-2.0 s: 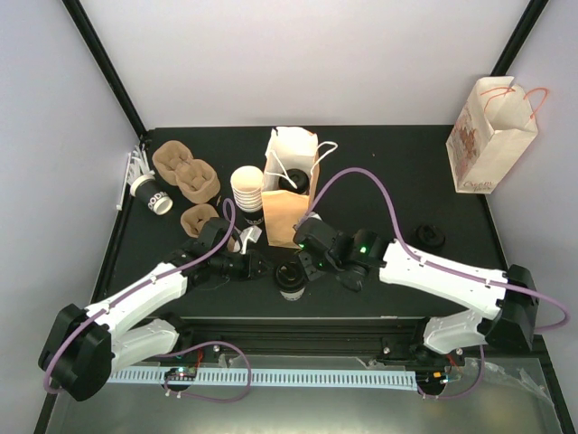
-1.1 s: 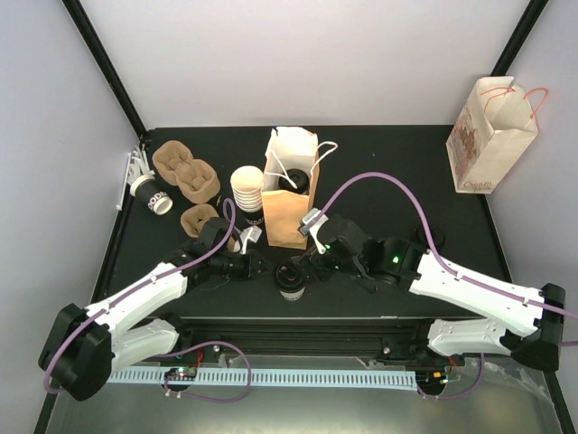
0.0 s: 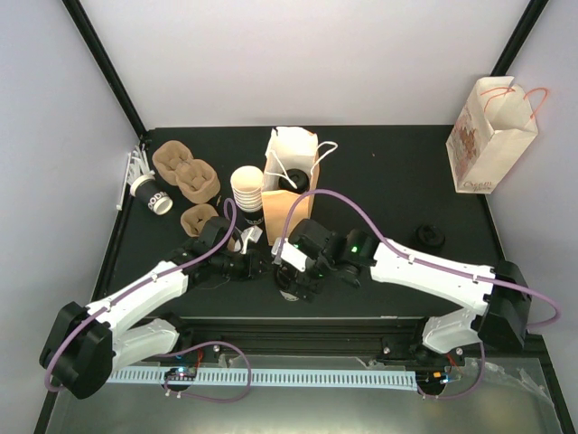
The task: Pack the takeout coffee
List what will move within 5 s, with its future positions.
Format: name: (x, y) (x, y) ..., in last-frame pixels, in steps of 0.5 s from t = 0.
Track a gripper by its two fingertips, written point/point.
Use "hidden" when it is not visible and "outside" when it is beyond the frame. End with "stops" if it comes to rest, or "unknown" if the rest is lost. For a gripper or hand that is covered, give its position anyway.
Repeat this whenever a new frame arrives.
coffee cup with black lid: (290, 281) (290, 281) (290, 281) (290, 282) (289, 283) (289, 283) (293, 281) (313, 275) stops
left gripper: (276, 269)/(275, 263) (276, 269)/(275, 263) (276, 269)/(275, 263) (276, 269)/(275, 263) (275, 269)/(274, 263) (273, 269)/(272, 263) (269, 274)/(268, 269) (273, 277)/(273, 274) (283, 276)/(283, 272) (292, 275)/(292, 271) (292, 275)/(292, 271)
right gripper: (293, 296)/(278, 272) (293, 294)/(278, 273) (293, 293)/(277, 273) (292, 295)/(277, 273) (291, 297)/(277, 274) (291, 298)/(276, 274) (295, 296)/(281, 272) (315, 290)/(301, 267) (316, 290)/(302, 267) (315, 291)/(302, 267) (311, 293)/(300, 269)

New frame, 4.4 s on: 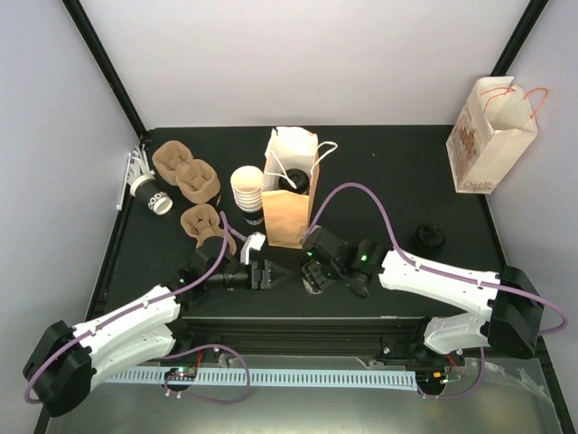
left gripper: (292, 275)/(292, 271) (293, 275)/(293, 271) (291, 274)/(291, 270) (285, 250)/(284, 246) (275, 239)/(274, 229) (269, 240)/(270, 227) (268, 239)/(269, 232) (273, 245)/(272, 241) (277, 258)/(276, 254) (279, 266)/(278, 262) (279, 266)/(278, 262)
right gripper: (316, 290)/(303, 267) (312, 294)/(301, 269) (311, 290)/(299, 267) (318, 278)/(307, 256) (321, 268)/(311, 245) (326, 270)/(318, 246) (328, 278)/(320, 256) (316, 284)/(305, 261) (305, 287)/(293, 261) stops

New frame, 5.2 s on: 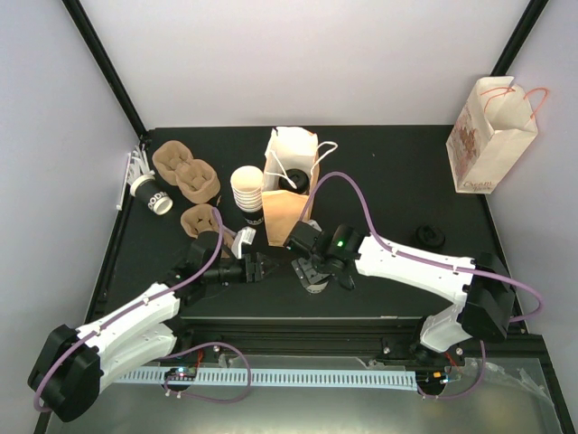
coffee cup with black lid: (314, 273) (314, 273) (315, 273) (316, 271) (313, 266) (305, 257) (296, 235) (290, 210) (310, 179) (342, 168) (359, 196)
brown paper bag: (290, 188) (290, 188) (290, 188) (290, 188) (290, 188) (290, 188) (290, 188) (290, 188) (290, 188) (296, 192) (311, 210)
coffee cup with black lid: (294, 184) (294, 184) (294, 184) (294, 184) (294, 184) (294, 184) (294, 184) (294, 184) (294, 184) (302, 190) (322, 205)
left gripper: (279, 266)/(278, 262) (279, 266)/(278, 262) (278, 266)/(277, 262) (276, 265)/(275, 261) (268, 256)/(267, 250) (251, 238)/(253, 223) (247, 210)/(251, 195) (248, 186)/(251, 170) (266, 181)/(267, 166) (281, 185)/(283, 175) (290, 208)/(293, 200)
right gripper: (305, 287)/(293, 261) (305, 288)/(293, 263) (306, 288)/(293, 262) (306, 286)/(293, 260) (305, 281)/(292, 256) (303, 274)/(291, 249) (298, 251)/(289, 225) (297, 227)/(290, 199) (313, 198)/(310, 168) (341, 188)/(344, 157) (358, 214)/(364, 182)

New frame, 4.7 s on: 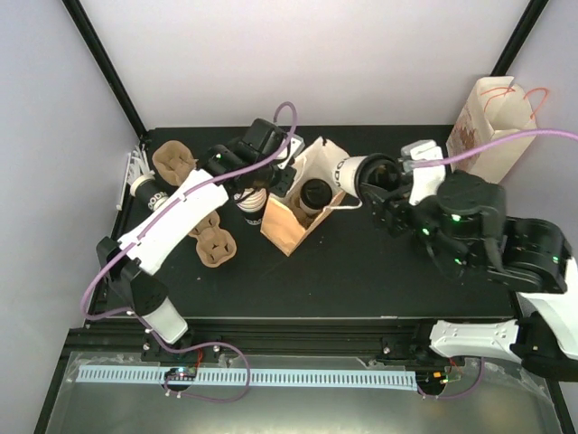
coffee cup with black lid: (364, 176) (354, 213) (334, 239) (331, 253) (325, 264) (319, 269) (318, 267) (317, 266) (315, 271) stops
brown paper bag: (304, 196) (317, 221) (319, 232) (320, 242) (321, 252) (322, 257) (324, 258) (327, 263) (326, 265) (324, 264) (324, 260)
coffee cup with black lid: (314, 197) (329, 211) (333, 220) (335, 224) (336, 234) (337, 243) (340, 244) (344, 247) (343, 251) stops
brown pulp cup carrier: (303, 210) (312, 221) (316, 228) (317, 233) hidden hidden hidden (327, 246) (326, 248) hidden hidden
left gripper: (289, 190)/(293, 182) (291, 223)/(293, 216) (297, 235)/(298, 228) (298, 243)/(299, 236) (299, 253)/(299, 246) (299, 261)/(300, 254) stops
right gripper: (362, 195)/(369, 163) (355, 229)/(360, 199) (336, 255)/(338, 225) (333, 268)/(333, 238) (326, 278)/(328, 250) (317, 282)/(326, 256) (310, 276)/(329, 256) (305, 274)/(329, 256) (301, 278)/(328, 263) stops

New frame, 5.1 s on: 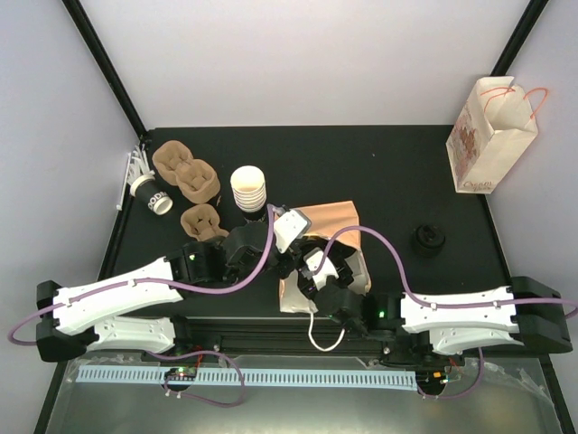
coffee cup with black lid: (313, 271) (315, 261) (312, 257) (313, 254) (313, 256) (311, 262) (310, 269) (315, 267) (316, 273) (319, 275) (321, 271)
brown paper bag: (323, 259) (325, 259) (323, 262) (323, 261) (322, 264) (322, 265) (322, 267) (324, 265) (324, 273) (333, 282) (337, 270)
coffee cup with black lid: (340, 249) (341, 245) (341, 246) (341, 245) (341, 246) (340, 252) (340, 257) hidden hidden hidden (358, 260)
left gripper: (299, 262)/(300, 255) (300, 263)/(301, 256) (301, 264)/(302, 257) (302, 263)/(303, 256) (303, 262)/(304, 254) (304, 257)/(304, 249) (304, 253)/(305, 244) (301, 240)/(301, 236) (303, 243)/(303, 239) (315, 249)/(315, 244) (320, 238)/(319, 234)
right gripper: (300, 279)/(327, 263) (303, 269)/(327, 251) (302, 266)/(324, 247) (303, 265)/(323, 243) (303, 266)/(323, 245) (300, 270)/(324, 253) (297, 275)/(324, 262) (301, 271)/(328, 256) (303, 278)/(330, 263) (309, 286)/(330, 265) (314, 284)/(329, 259)

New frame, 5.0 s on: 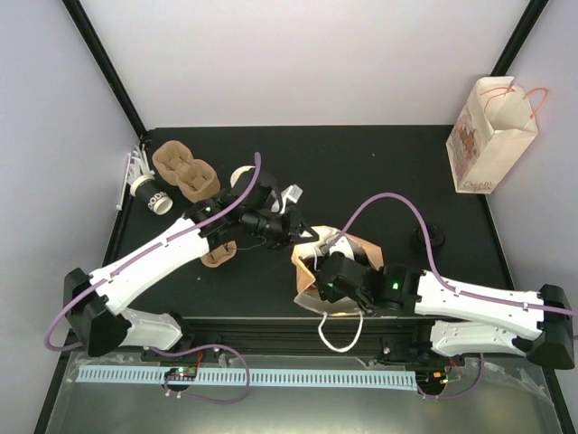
coffee cup with black lid: (321, 271) (322, 266) (321, 263) (320, 260) (320, 259) (319, 259) (318, 258) (317, 258) hidden hidden hidden
brown paper bag: (337, 271) (336, 258) (335, 255) (334, 253) (333, 252) (333, 252) (334, 251) (333, 251) (330, 251) stops
left gripper: (319, 240)/(318, 235) (332, 220)/(330, 215) (312, 233)/(311, 229) (289, 250)/(288, 245) (282, 269)/(282, 265) (288, 280)/(288, 275) (302, 287)/(302, 281) (304, 288)/(304, 282) (301, 288)/(301, 283) stops
right gripper: (314, 284)/(330, 259) (315, 279)/(323, 253) (316, 276)/(321, 250) (316, 274)/(319, 248) (316, 273)/(318, 247) (317, 274)/(318, 248) (315, 273)/(316, 247) (313, 272)/(311, 246) stops

